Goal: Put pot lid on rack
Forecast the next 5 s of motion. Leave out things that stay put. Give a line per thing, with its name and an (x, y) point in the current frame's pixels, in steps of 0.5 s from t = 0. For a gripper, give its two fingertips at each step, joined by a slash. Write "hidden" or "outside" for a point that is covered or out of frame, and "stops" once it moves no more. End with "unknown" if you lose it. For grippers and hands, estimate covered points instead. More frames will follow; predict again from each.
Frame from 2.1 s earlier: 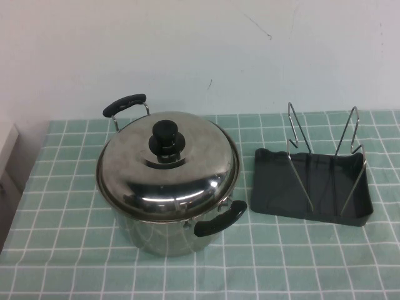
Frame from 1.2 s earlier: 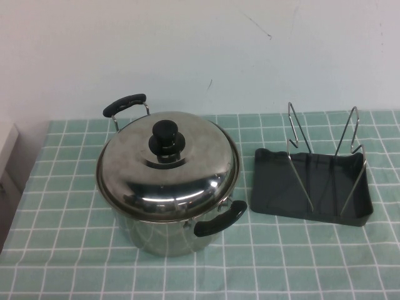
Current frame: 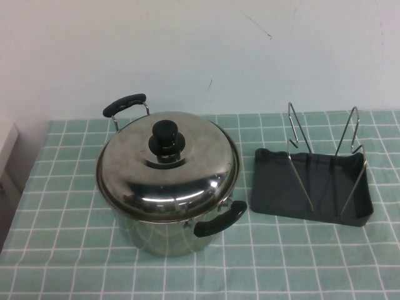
steel pot lid with black knob: (168, 164) (168, 164) (168, 164) (168, 164) (168, 164) (168, 164) (168, 164) (169, 162) (188, 137) (239, 110) (352, 130)
robot's left gripper: outside outside outside outside (88, 136)/(88, 136) (151, 119)/(170, 131) (186, 132)/(208, 146) (194, 138)/(208, 147) (184, 108)/(199, 116) (245, 73)/(263, 86) (385, 75)/outside

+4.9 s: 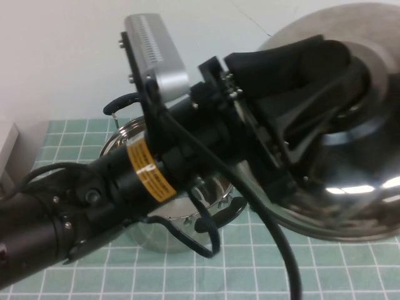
steel pot lid with black knob: (347, 122) (370, 163) (378, 133) (384, 124) (390, 132) (389, 135) (388, 137) (386, 136) hidden (389, 84) (373, 97)
robot's left gripper: (366, 72)/(393, 99) outside outside outside outside (396, 187)/outside (395, 195)/outside (393, 195)/outside (379, 196)/outside (362, 242)/(364, 244) (323, 270)/(323, 271)

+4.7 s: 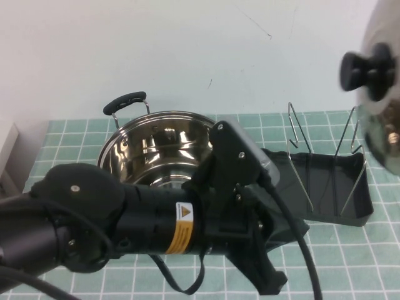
steel pot lid with black knob: (389, 84) (363, 105) (338, 125) (323, 138) stops
robot's left gripper: (344, 276)/(345, 276) (308, 275)/(308, 275) outside outside outside (240, 207)/(241, 207) (48, 140)/(49, 140) (49, 251)/(49, 251) (15, 261)/(16, 261) (57, 272)/(57, 272) outside
robot's right gripper: outside outside (360, 83)/(360, 83) (344, 104)/(344, 105) (342, 98)/(354, 113) (396, 50)/outside outside outside outside outside outside

